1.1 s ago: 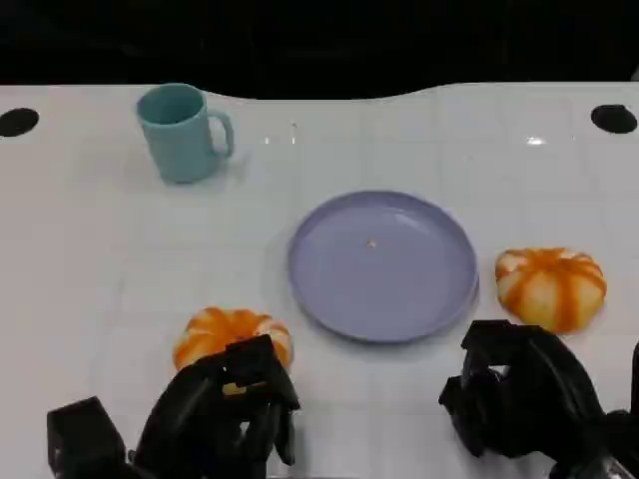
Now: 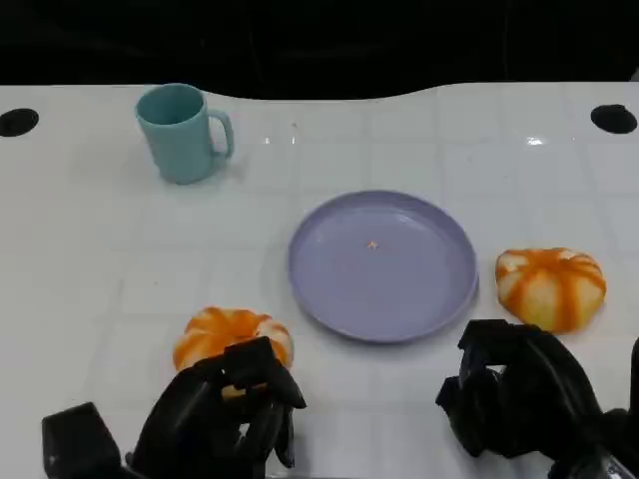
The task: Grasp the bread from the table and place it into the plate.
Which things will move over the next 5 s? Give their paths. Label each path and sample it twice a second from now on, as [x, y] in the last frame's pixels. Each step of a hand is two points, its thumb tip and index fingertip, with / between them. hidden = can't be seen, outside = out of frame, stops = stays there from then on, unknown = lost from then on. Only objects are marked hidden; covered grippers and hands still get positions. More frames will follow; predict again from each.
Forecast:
orange striped bread roll: [234, 356] [234, 356] [234, 356] [234, 356] [231, 356] [238, 339] [245, 322] [244, 320] [234, 300] [250, 272] [306, 254]
left robot hand: [289, 464]/[303, 405] [282, 446]/[307, 332] [267, 431]/[308, 291] [240, 422]/[303, 298] [226, 424]/[280, 328] [219, 393]/[267, 316] [225, 368]/[266, 309] [220, 362]/[261, 307] [210, 345]/[250, 284] [225, 318]/[265, 259] [278, 298]/[319, 239]

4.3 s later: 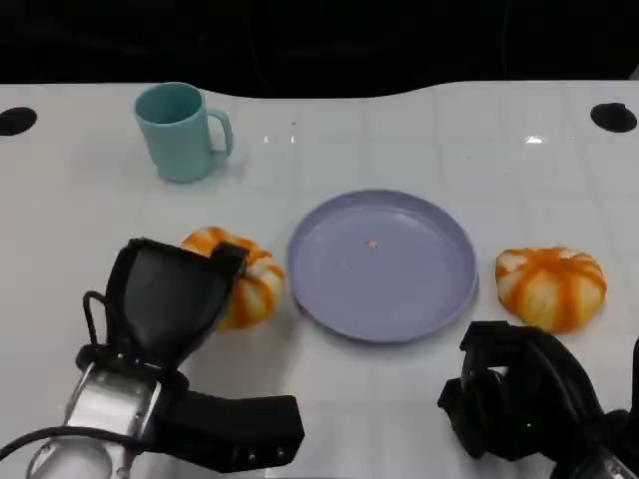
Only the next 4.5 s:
orange striped bread roll: [228, 279] [283, 261] [339, 243] [375, 244] [384, 262] stops
left robot hand: [204, 325]/[243, 267] [257, 306]/[298, 247] [310, 286]/[352, 228] [342, 282]/[389, 221] [348, 284]/[392, 216] [356, 294]/[387, 227] [345, 316]/[358, 273] [282, 401]/[306, 366] [291, 472]/[298, 419] [293, 476]/[303, 418]
right robot hand: [476, 455]/[441, 403] [477, 455]/[442, 403] [478, 454]/[443, 402] [478, 453]/[442, 402] [477, 453]/[442, 402] [477, 451]/[442, 400] [476, 450]/[442, 399] [477, 457]/[441, 404] [474, 464]/[438, 410] [482, 468]/[445, 415]

